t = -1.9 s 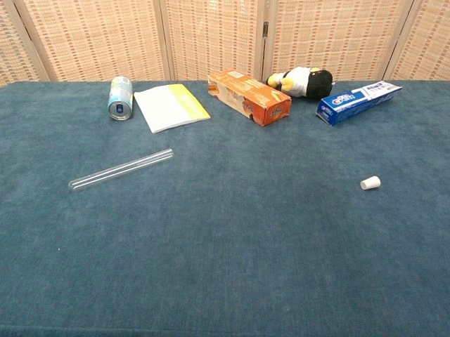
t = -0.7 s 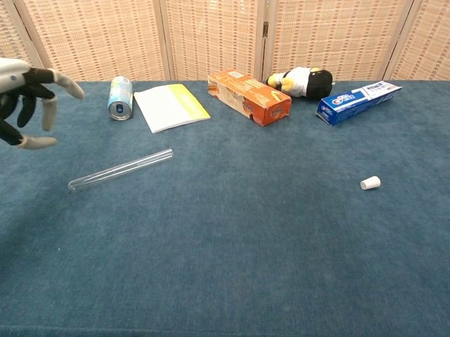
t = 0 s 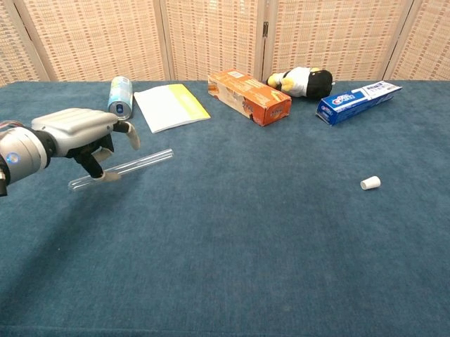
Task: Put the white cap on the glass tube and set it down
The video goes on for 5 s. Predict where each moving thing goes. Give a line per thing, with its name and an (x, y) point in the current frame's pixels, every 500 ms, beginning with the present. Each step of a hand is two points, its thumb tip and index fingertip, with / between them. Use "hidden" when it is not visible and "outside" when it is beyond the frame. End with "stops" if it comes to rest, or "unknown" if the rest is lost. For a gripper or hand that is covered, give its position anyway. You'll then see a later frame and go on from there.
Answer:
clear glass test tube: (121, 169) (121, 169) (121, 169) (121, 169) (123, 168) (121, 162) (110, 155) (102, 153) (100, 155) stops
small white cap: (371, 183) (371, 183) (371, 183) (371, 183) (371, 183) (371, 183) (371, 183) (371, 183) (371, 183) (369, 183) (358, 185)
left robot hand: (119, 177)/(137, 147) (116, 179)/(130, 157) (126, 177)/(132, 159) (130, 174)/(132, 162) (131, 172)/(133, 161) (122, 166)/(130, 157) (109, 160)/(118, 151) (101, 159)/(110, 150) (97, 161)/(107, 151) stops
right robot hand: outside outside outside outside outside outside outside outside (432, 163)/(390, 166) (415, 174)/(377, 176) (398, 174)/(360, 177)

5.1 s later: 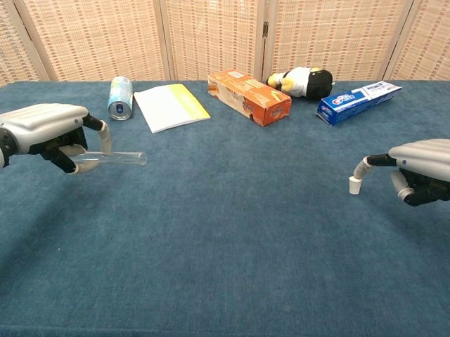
clear glass test tube: (100, 157) (99, 157) (100, 157) (99, 159) (98, 160) (98, 161) (97, 161) (116, 148) (147, 133) (170, 121) (184, 114)
small white cap: (355, 185) (357, 186) (357, 186) (357, 186) (357, 186) (357, 186) (357, 185) (339, 139) (299, 76) (264, 64) (244, 64)
left robot hand: (97, 163)/(107, 154) (96, 162)/(105, 153) (97, 162)/(106, 153) (96, 164)/(105, 154) (95, 166)/(104, 156) (95, 166)/(104, 157) (94, 166)/(103, 157) (113, 153)/(122, 144) (144, 138)/(152, 130) (167, 126)/(174, 118) (181, 120)/(187, 113)
right robot hand: (394, 173)/(356, 176) (401, 164)/(367, 139) (398, 176)/(374, 145) (375, 186)/(357, 163) (363, 192)/(349, 176) (361, 189)/(350, 177) (361, 187)/(352, 177) (344, 141)/(335, 130) (306, 77)/(297, 65) (271, 65)/(262, 52) (251, 66)/(241, 54)

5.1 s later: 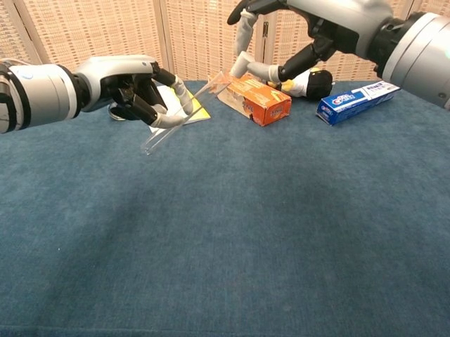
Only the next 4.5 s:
clear glass test tube: (186, 113) (189, 115) (189, 121) (188, 120) (176, 121) (154, 140) (164, 163) (166, 169) stops
small white cap: (242, 65) (236, 70) (231, 73) (232, 77) (229, 102) (206, 144) (216, 175) (221, 171) (220, 166) (220, 166)
left robot hand: (183, 120)/(189, 112) (186, 122)/(193, 115) (189, 124)/(195, 117) (188, 124)/(195, 117) (175, 127)/(183, 119) (154, 145)/(162, 136) (167, 168)/(173, 160) (157, 168)/(169, 149) (85, 139)/(108, 107) outside
right robot hand: (249, 66)/(239, 54) (243, 71)/(233, 58) (238, 74)/(230, 62) (235, 85)/(223, 66) (251, 108)/(227, 53) (303, 84)/(276, 14) (337, 82)/(314, 10) (363, 84)/(341, 12) outside outside

